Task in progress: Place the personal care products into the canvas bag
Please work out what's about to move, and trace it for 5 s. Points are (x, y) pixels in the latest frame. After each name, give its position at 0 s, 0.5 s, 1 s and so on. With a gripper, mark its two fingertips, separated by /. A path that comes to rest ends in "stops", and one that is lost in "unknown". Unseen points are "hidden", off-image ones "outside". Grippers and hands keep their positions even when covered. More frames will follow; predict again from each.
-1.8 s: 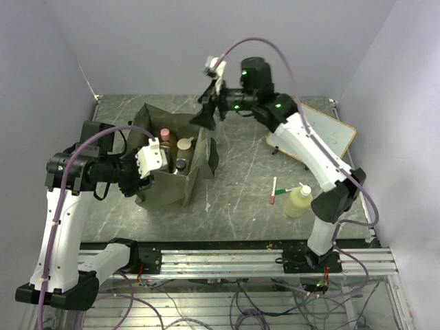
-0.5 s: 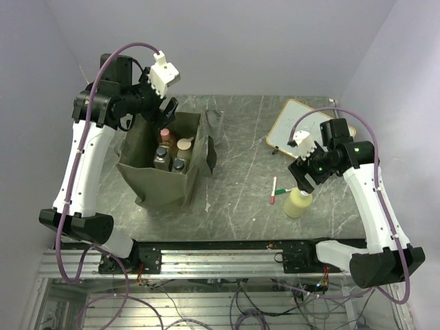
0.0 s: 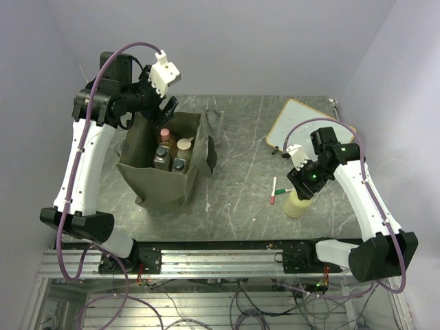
yellow pump bottle: (298, 201) (298, 201) (281, 186) (265, 179) (250, 179) (244, 179) stops
robot's left gripper: (162, 96)/(176, 116) (162, 96)/(176, 116) (159, 94)/(174, 114) (155, 90)/(174, 109) (150, 76)/(172, 96) (159, 78)/(178, 97) (188, 87)/(202, 111) (244, 127)/(244, 152) (253, 153)/(250, 172) (255, 163)/(251, 176) (254, 167)/(251, 177)
robot's right gripper: (300, 198)/(308, 189) (304, 195)/(308, 190) (293, 177)/(297, 172) (257, 164)/(260, 158) (243, 170)/(246, 164) (241, 176)/(246, 163) (258, 155)/(268, 140) (282, 131)/(298, 123) (297, 130)/(313, 127) (297, 134)/(313, 131) (297, 133)/(312, 130)

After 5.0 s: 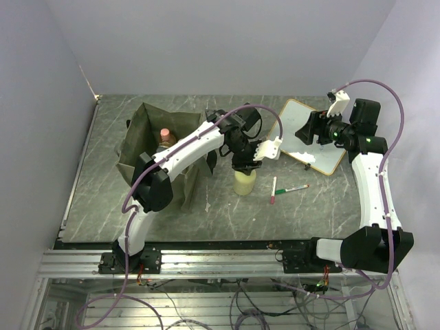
yellow pump bottle: (244, 179) (244, 179) (244, 180) (242, 180) (240, 172) (234, 158) (195, 138) (165, 134) (151, 156) (147, 157) (147, 161)
robot's left gripper: (254, 167)/(251, 177) (252, 168)/(248, 180) (252, 170)/(250, 177) (251, 170)/(249, 177) (246, 162)/(244, 169) (247, 149)/(244, 158) (221, 122)/(220, 134) (165, 114)/(169, 125) (155, 134)/(159, 142) (148, 137)/(153, 144) (147, 144)/(153, 151)
robot's right gripper: (297, 133)/(312, 130) (296, 133)/(312, 130) (296, 134)/(311, 131) (295, 134)/(311, 131) (293, 134)/(309, 130) (283, 132)/(299, 123) (275, 129)/(290, 118) (254, 124)/(268, 110) (243, 126)/(257, 111) (244, 130)/(257, 115) (247, 136)/(259, 120)

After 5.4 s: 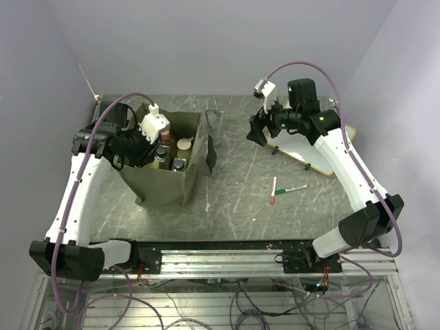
robot's left gripper: (149, 153)/(154, 159) (150, 158)/(154, 164) (151, 162)/(155, 168) (152, 169)/(155, 175) (152, 169)/(155, 175) (152, 164)/(159, 177) (149, 145)/(160, 162) (146, 111)/(161, 129) (125, 99)/(147, 113) (105, 99)/(129, 109) (102, 100)/(126, 110)
robot's right gripper: (247, 137)/(259, 120) (247, 137)/(260, 120) (247, 142)/(259, 125) (247, 142)/(259, 125) (247, 141)/(259, 124) (247, 140)/(259, 123) (246, 135)/(259, 117) (235, 119)/(248, 103) (222, 115)/(234, 100) (215, 117)/(222, 105) (209, 117)/(212, 111)

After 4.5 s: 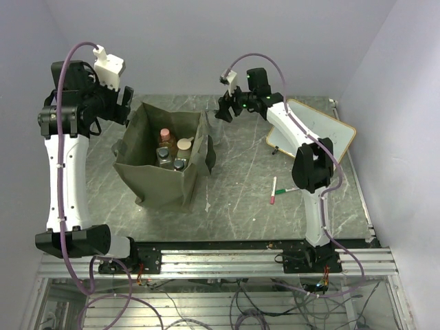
translucent grey tube: (214, 126) (214, 126) (214, 126) (215, 125) (219, 118) (233, 97) (230, 73) (190, 90) (167, 113) (160, 118) (162, 118)
robot's left gripper: (106, 99)/(130, 109) (102, 100)/(126, 110) (105, 103)/(129, 114) (108, 107)/(131, 118) (112, 116)/(134, 126) (114, 123)/(136, 132) (117, 129)/(137, 135) (122, 138)/(134, 140) (131, 139)/(131, 139) stops
robot's right gripper: (215, 117)/(223, 105) (209, 117)/(212, 111) (209, 118)/(212, 113) (211, 117)/(212, 115) (217, 110)/(217, 108) (232, 86)/(233, 84) (228, 60)/(229, 58) (185, 73)/(186, 71) (160, 93)/(160, 92) (150, 98)/(150, 97) (149, 98)/(150, 97)

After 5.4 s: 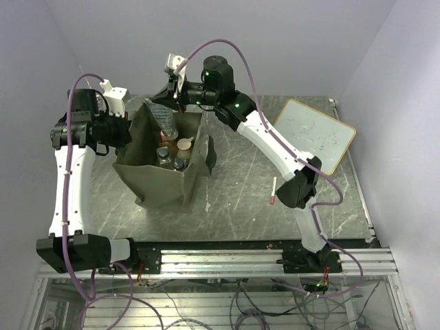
translucent grey tube: (163, 118) (170, 117) (175, 117) (175, 121) (172, 120) (177, 128) (179, 133) (181, 136) (183, 138) stops
robot's right gripper: (152, 100)/(153, 99) (158, 99)/(158, 98) (164, 99)/(164, 98) (164, 107)/(164, 106) (162, 100)/(162, 99) (166, 114)/(166, 113) (170, 120)/(170, 119) (176, 122)/(176, 121) (180, 127)/(180, 126) (179, 131)/(179, 129) (179, 133)/(179, 130)

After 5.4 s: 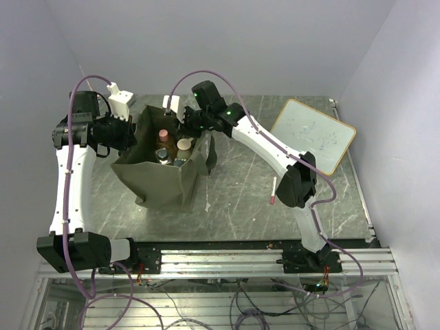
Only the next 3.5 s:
robot's left gripper: (137, 142)/(137, 142) (136, 142)/(136, 142) (135, 136)/(135, 136) (133, 136)/(133, 136) (118, 120)/(136, 126) (98, 95)/(129, 102) (96, 100)/(127, 107) (90, 108)/(122, 113)
robot's right gripper: (177, 134)/(178, 130) (174, 124)/(175, 118) (198, 100)/(203, 92) (246, 94)/(256, 87) (289, 96)/(316, 90) (299, 101)/(328, 96) (305, 103)/(336, 99) (311, 105)/(344, 103)

